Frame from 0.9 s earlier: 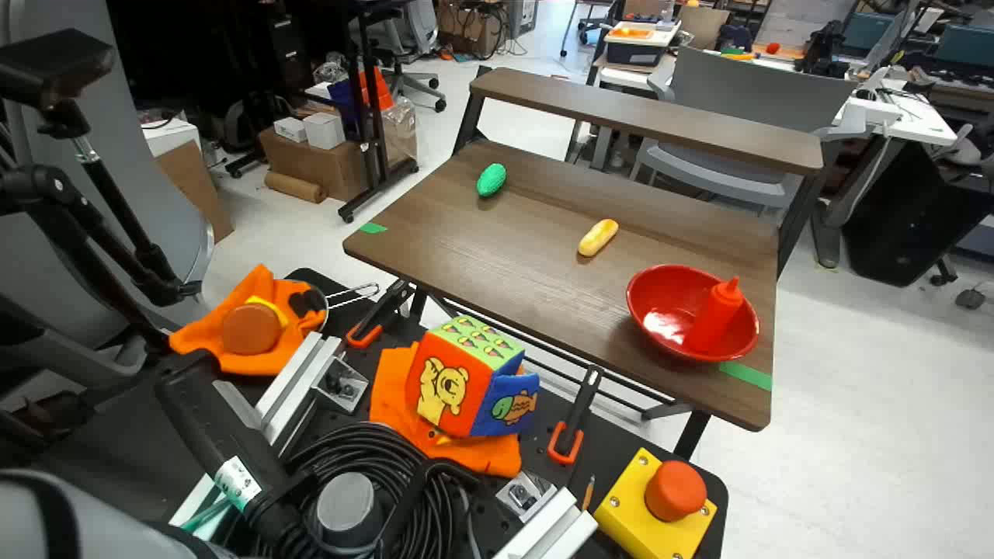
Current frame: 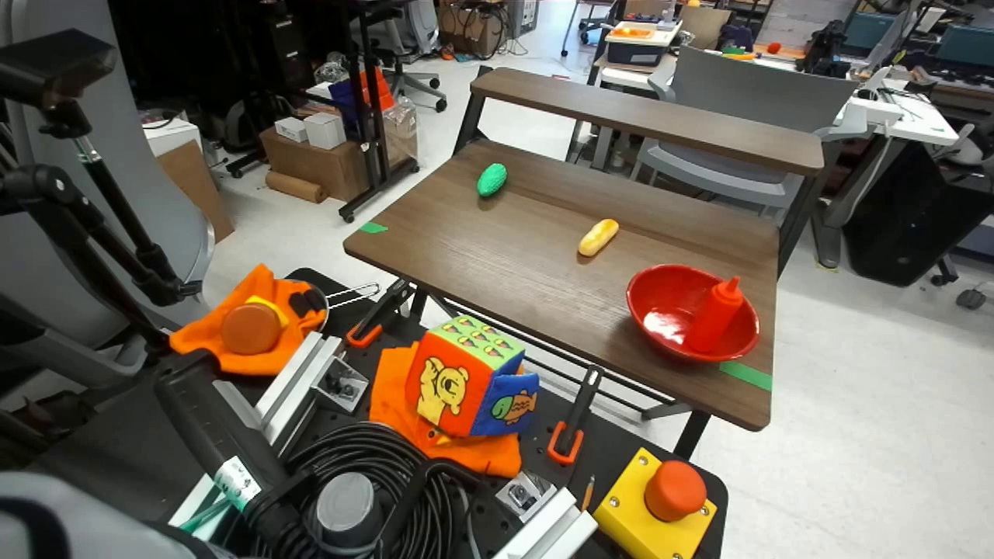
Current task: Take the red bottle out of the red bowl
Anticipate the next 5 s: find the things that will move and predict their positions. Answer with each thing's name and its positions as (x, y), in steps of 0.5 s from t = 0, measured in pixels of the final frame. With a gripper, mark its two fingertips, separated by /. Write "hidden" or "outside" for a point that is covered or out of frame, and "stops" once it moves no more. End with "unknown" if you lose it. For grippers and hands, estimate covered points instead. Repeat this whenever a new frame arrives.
red squeeze bottle: (713, 317) (713, 317) (713, 317) (713, 317) (713, 317) (713, 317) (714, 317) (715, 300) (634, 179) (458, 139) (431, 178)
gripper: outside (833, 66)/(706, 15) (805, 192)/(707, 150) (799, 272)/(711, 229) (786, 296)/(707, 256) (767, 309)/(695, 272) (745, 322)/(700, 301) (734, 308)/(705, 295) (652, 183)/(625, 171) (468, 141)/(447, 128) (429, 178)/(412, 165)

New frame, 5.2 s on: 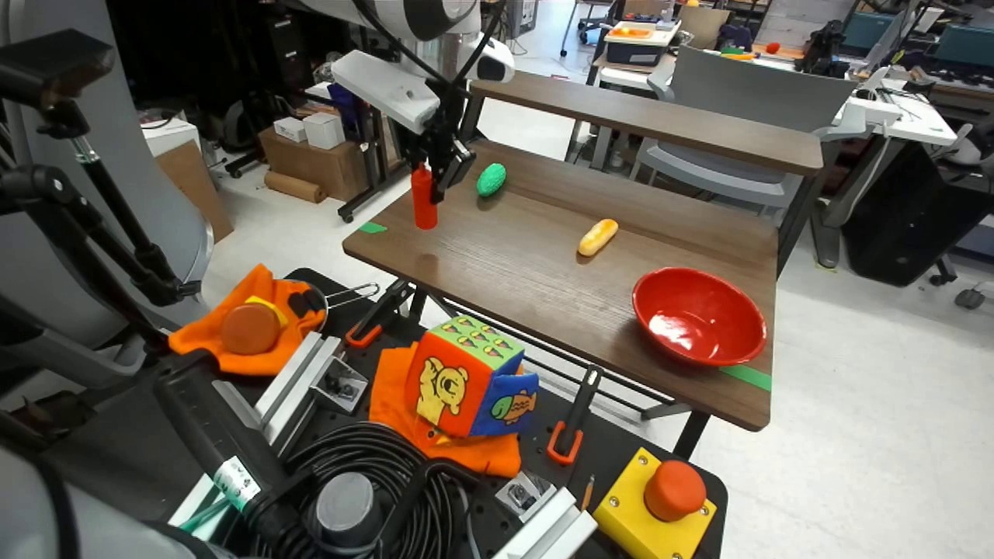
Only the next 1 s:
red squeeze bottle: (424, 196) (430, 206) (436, 216)
gripper: (436, 202)/(420, 191) (452, 219)/(427, 202) (438, 168)/(399, 134)

